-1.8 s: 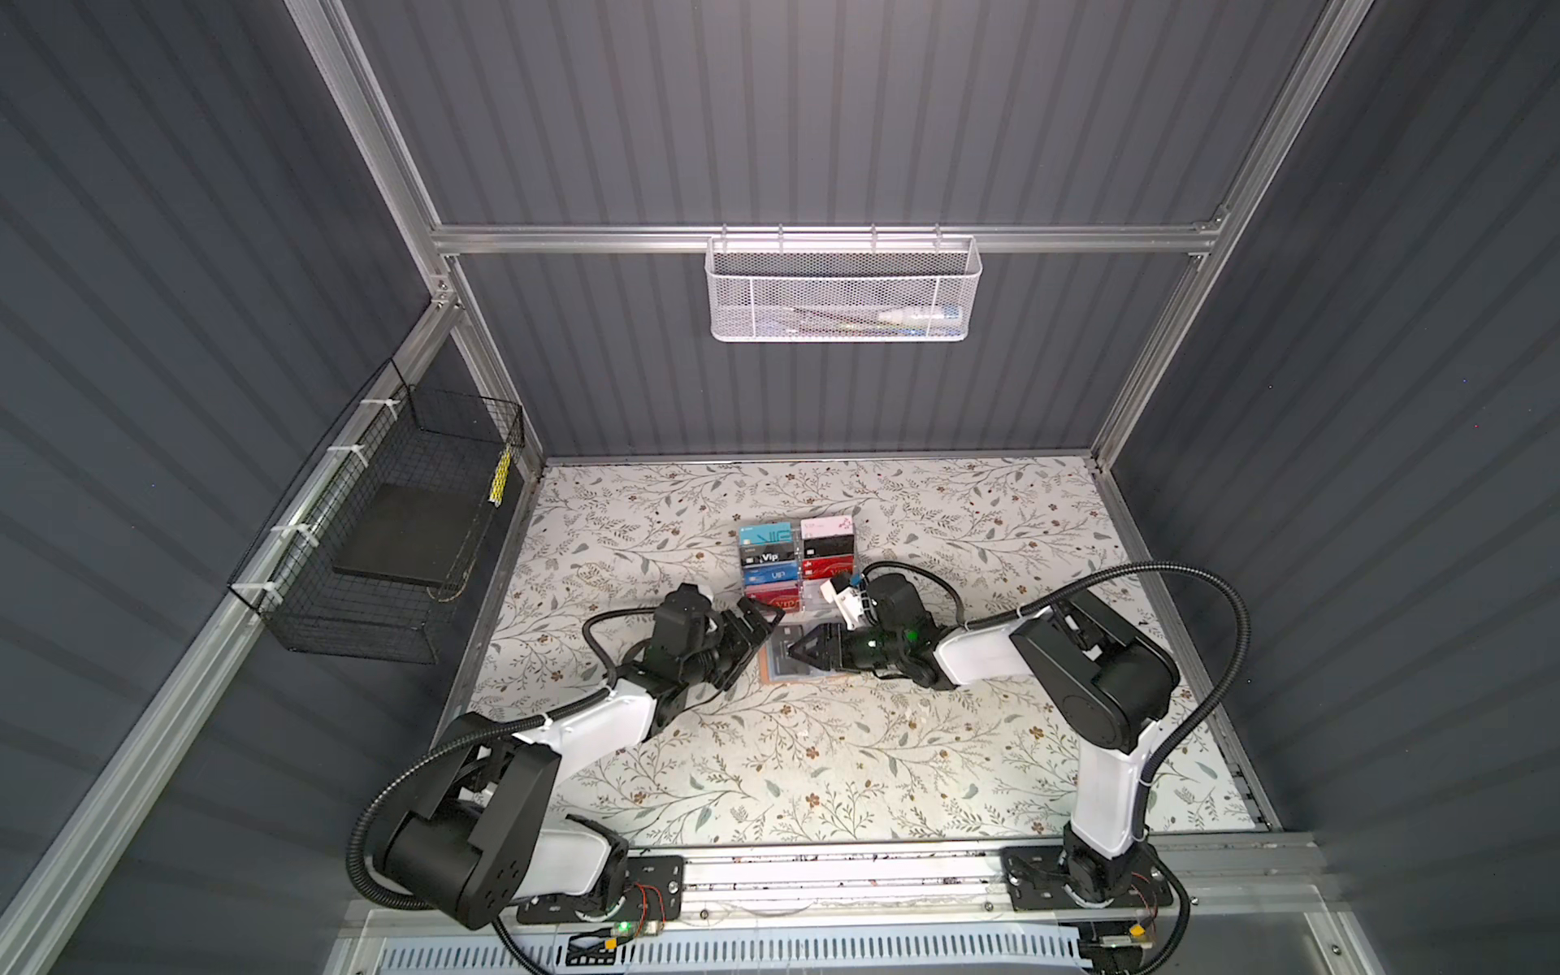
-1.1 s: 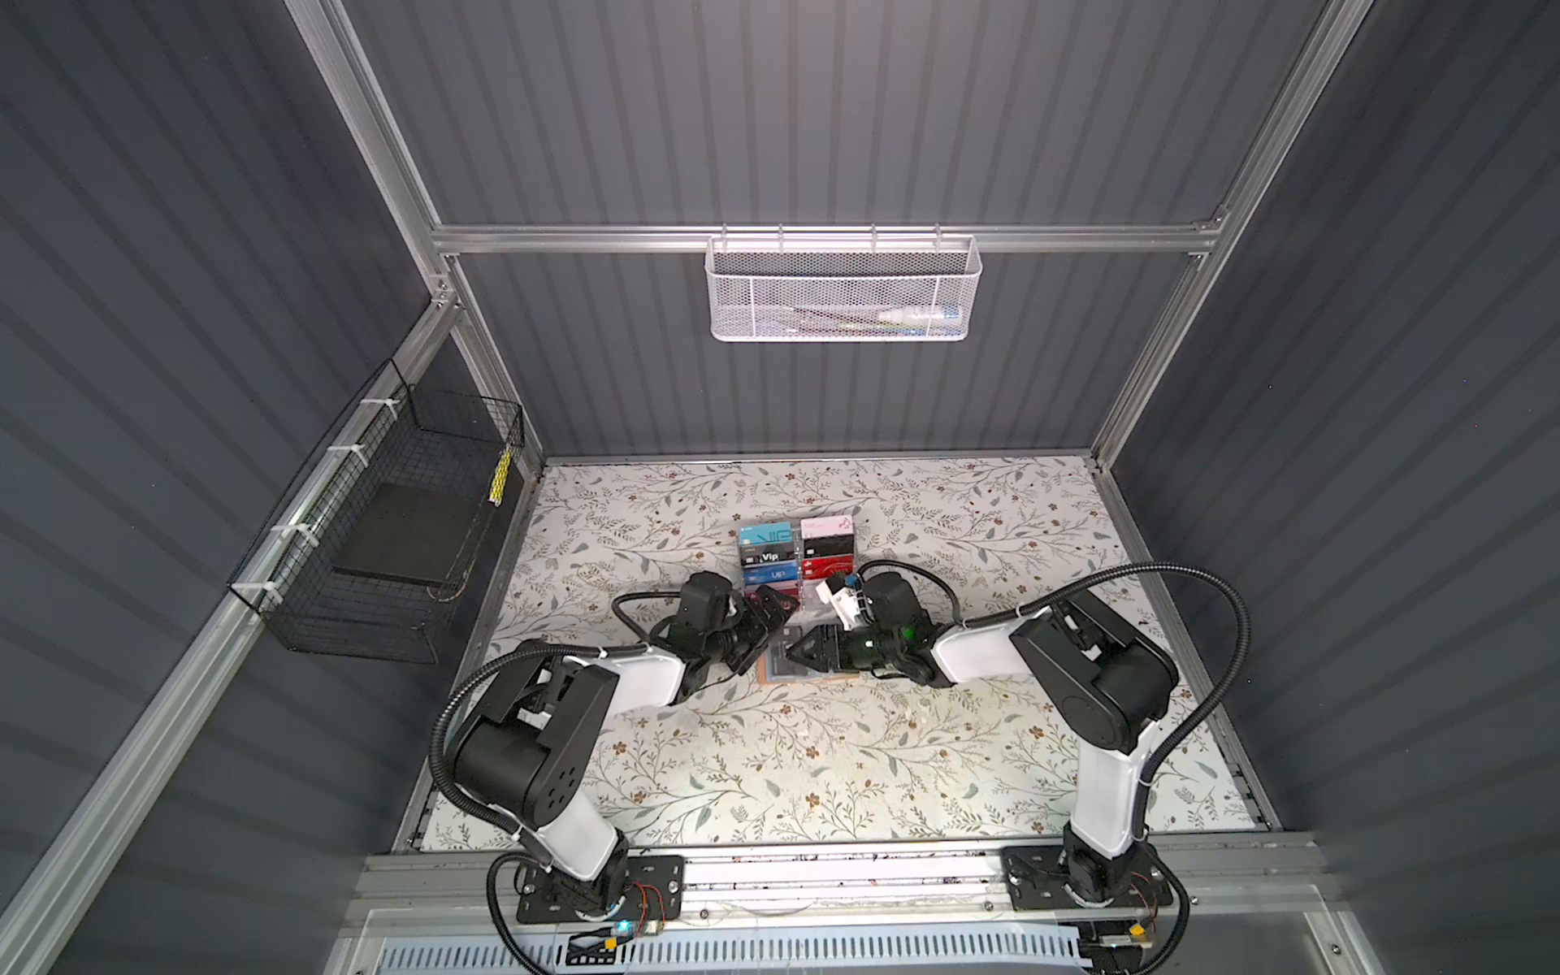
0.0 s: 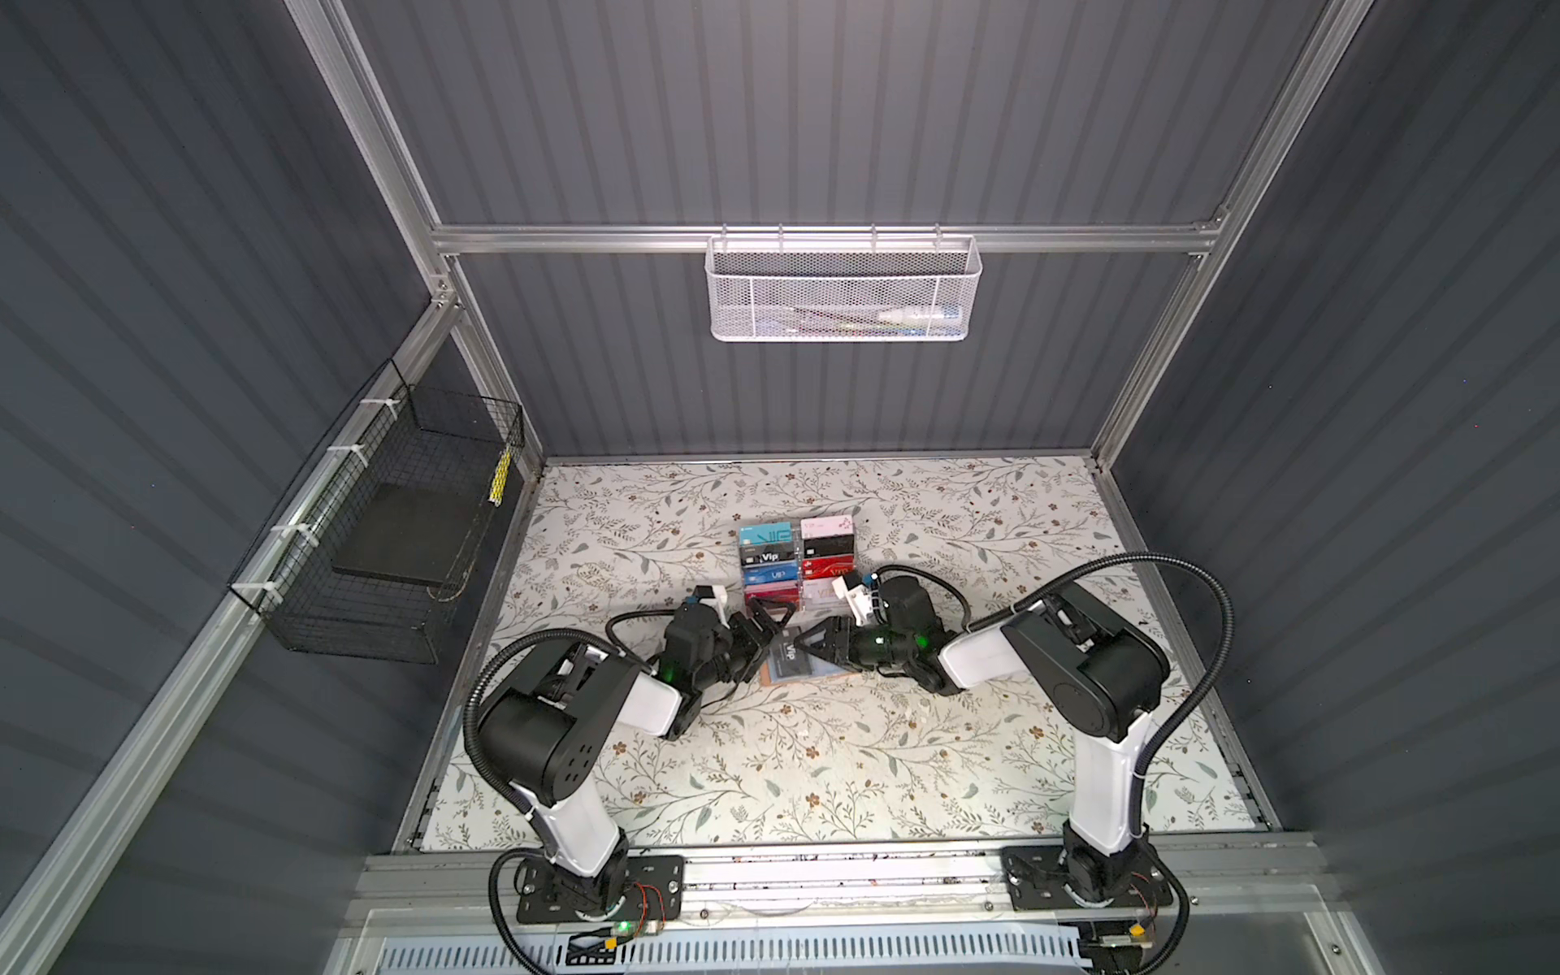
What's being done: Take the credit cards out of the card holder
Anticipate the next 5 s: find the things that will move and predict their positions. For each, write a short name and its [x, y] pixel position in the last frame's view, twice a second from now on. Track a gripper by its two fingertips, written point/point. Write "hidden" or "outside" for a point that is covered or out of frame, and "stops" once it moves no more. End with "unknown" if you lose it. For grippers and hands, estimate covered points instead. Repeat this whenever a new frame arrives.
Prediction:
robot's left gripper: [773, 644]/[794, 609] [772, 649]/[791, 614] [771, 650]/[789, 615] [771, 649]/[788, 615] [767, 656]/[785, 620] [750, 670]/[777, 631] stops

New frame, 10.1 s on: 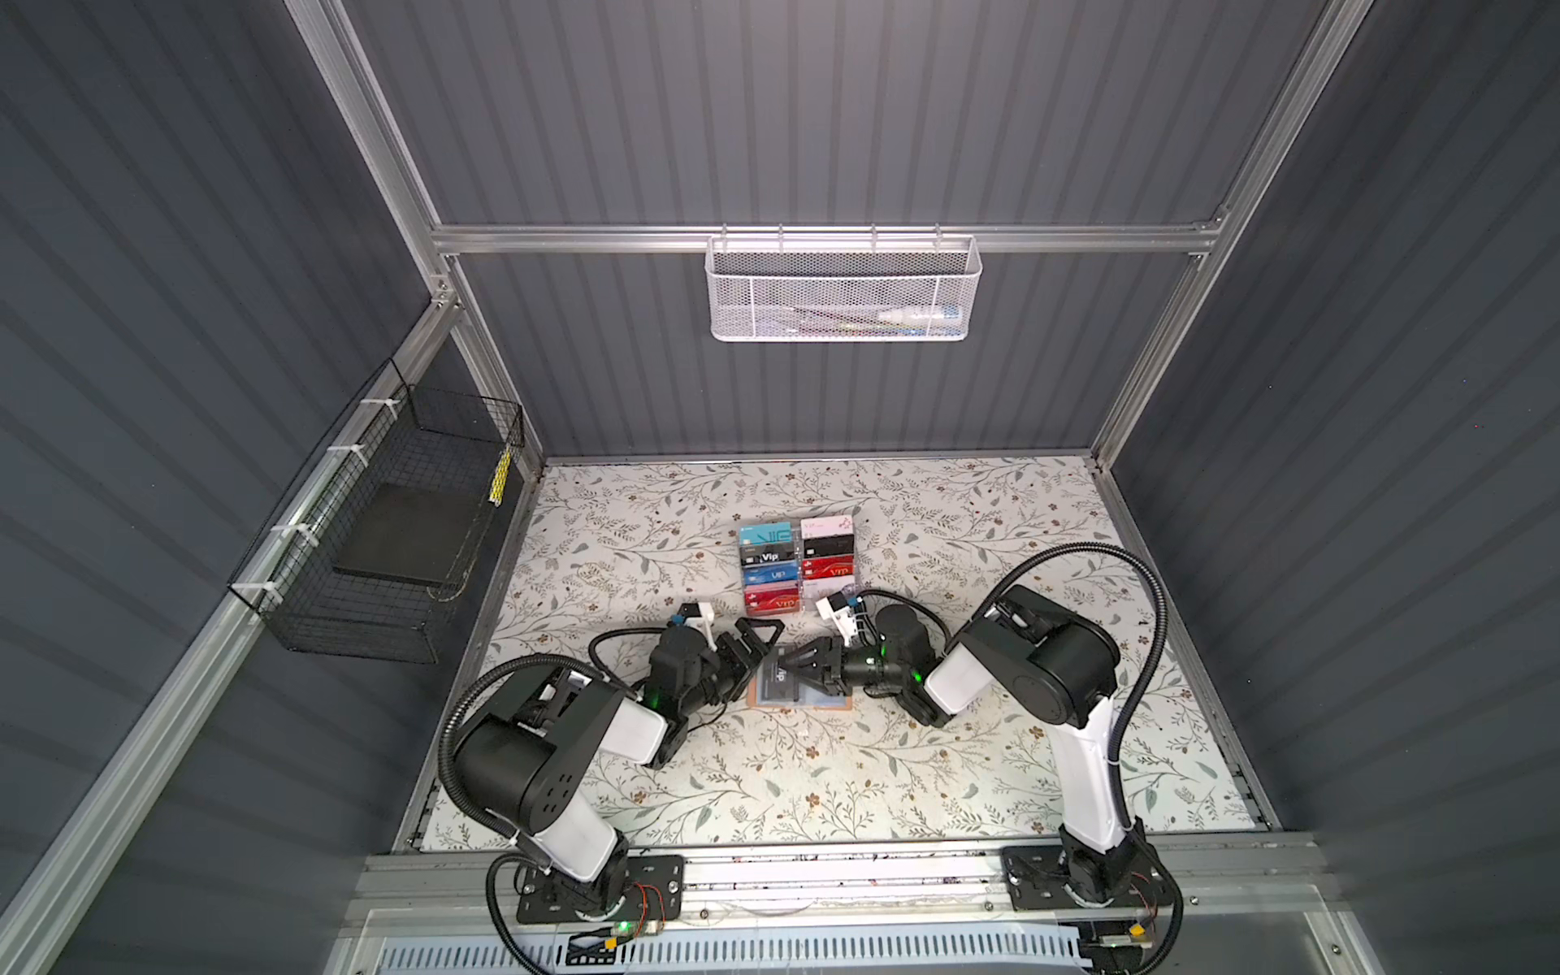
black credit card: [780, 678] [780, 678] [782, 675] [789, 674] [798, 672] [811, 666] [819, 661] hidden hidden hidden hidden
robot's left gripper: [760, 662]/[783, 628] [759, 663]/[782, 629] [759, 664]/[781, 630] [758, 665]/[781, 631] [758, 666]/[780, 632] [754, 667]/[777, 632] [748, 672]/[776, 637] [730, 648]/[771, 618] [711, 634]/[759, 609] [703, 619]/[754, 596] [698, 624]/[746, 599]
robot's right gripper: [778, 665]/[785, 673] [784, 668]/[788, 672] [792, 669]/[796, 672] [798, 671]/[800, 672] [806, 667]/[807, 667] [818, 666]/[819, 667] [830, 657]/[832, 657] [850, 619]/[852, 618] [859, 554]/[861, 553] [830, 508]/[831, 506] [790, 538]/[790, 535]

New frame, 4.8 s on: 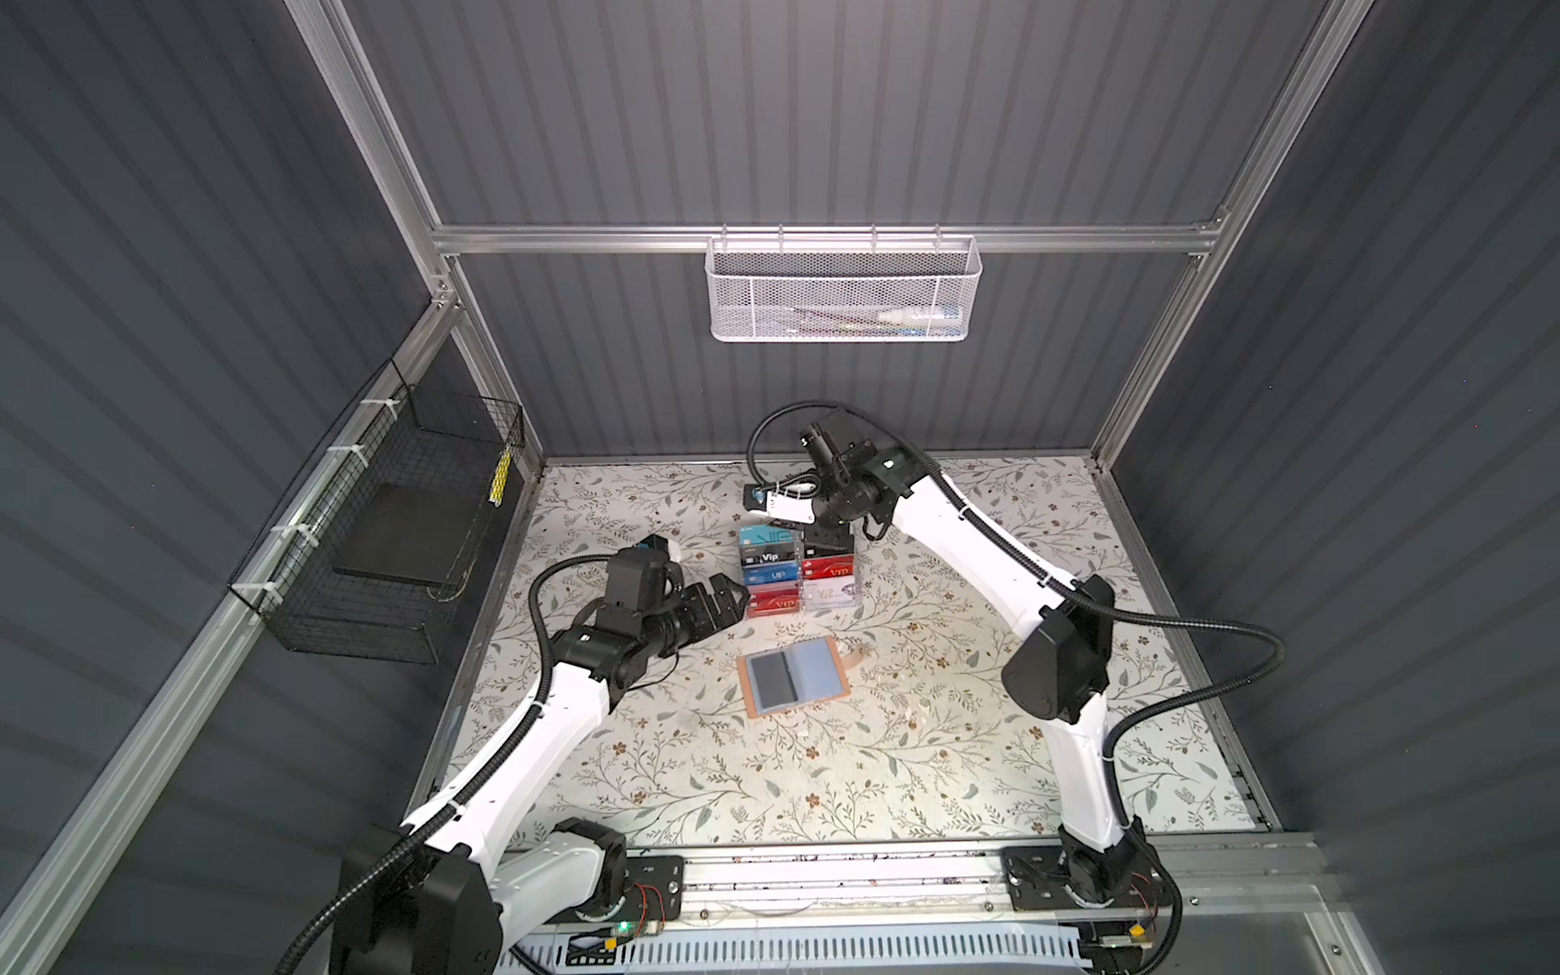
robot's right gripper: [798, 525]/[798, 522] [778, 554]/[777, 552] [769, 554]/[768, 551] [767, 552]/[767, 550] [771, 555]/[771, 552] [770, 552]/[769, 549] [769, 552]/[767, 545] [766, 552]/[763, 540] [759, 536]/[757, 521] [769, 523]/[794, 464] [774, 517]/[818, 498]

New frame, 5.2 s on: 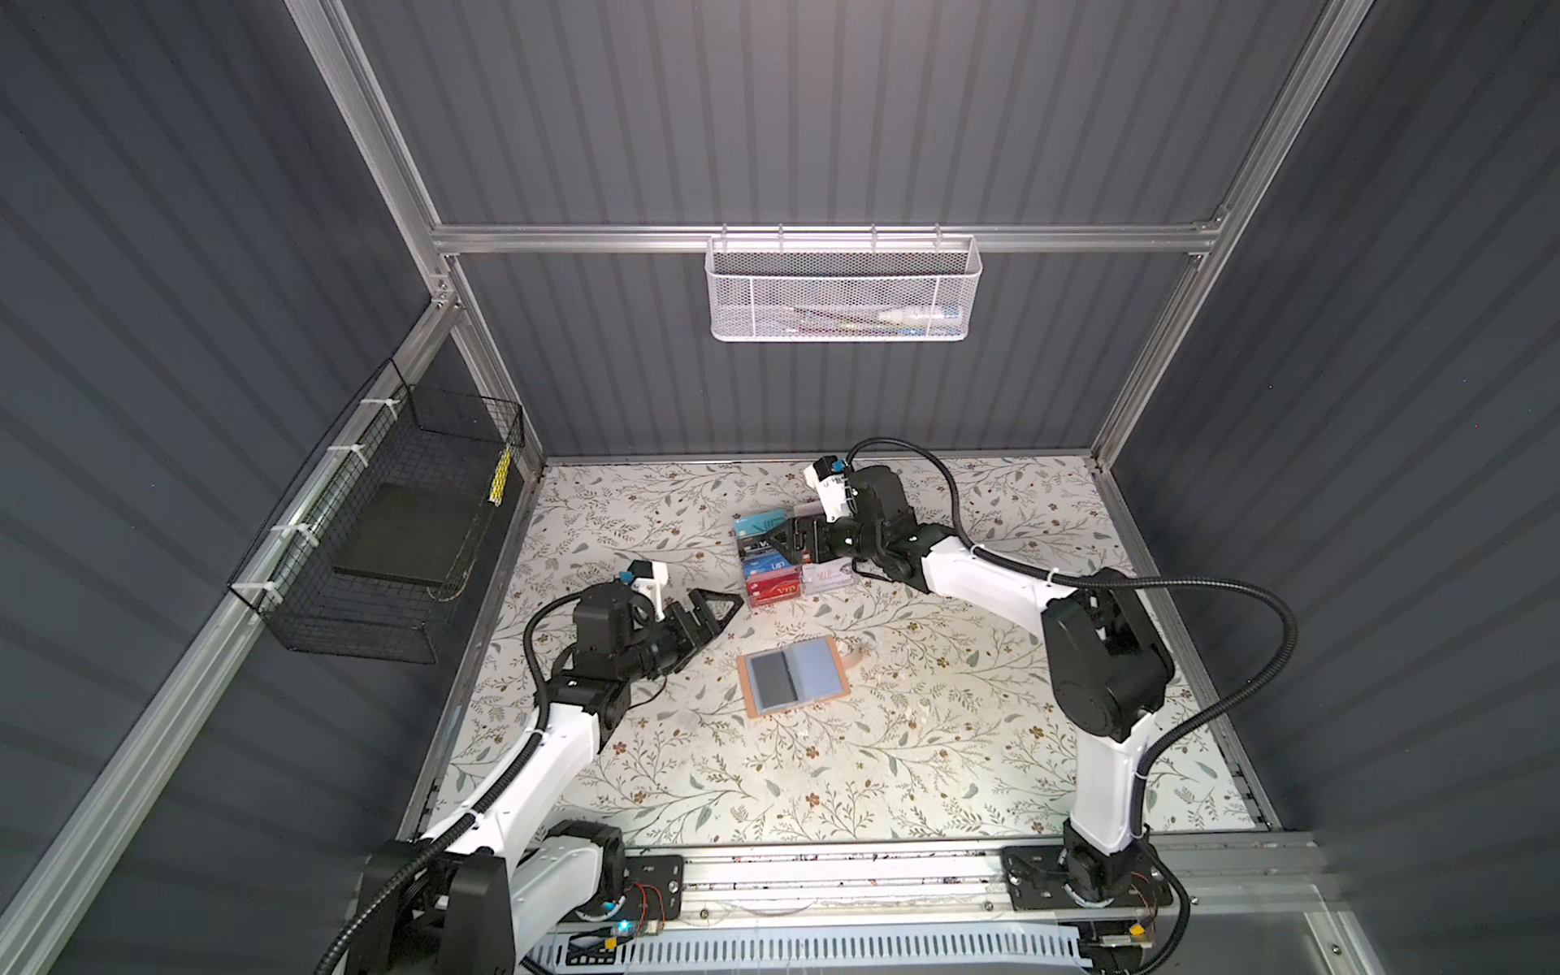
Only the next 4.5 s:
robot's right gripper: [765, 537]/[806, 529] [752, 545]/[790, 542] [745, 544]/[782, 542] [739, 543]/[776, 541] [742, 546]/[781, 541] [753, 528]/[794, 524] stops

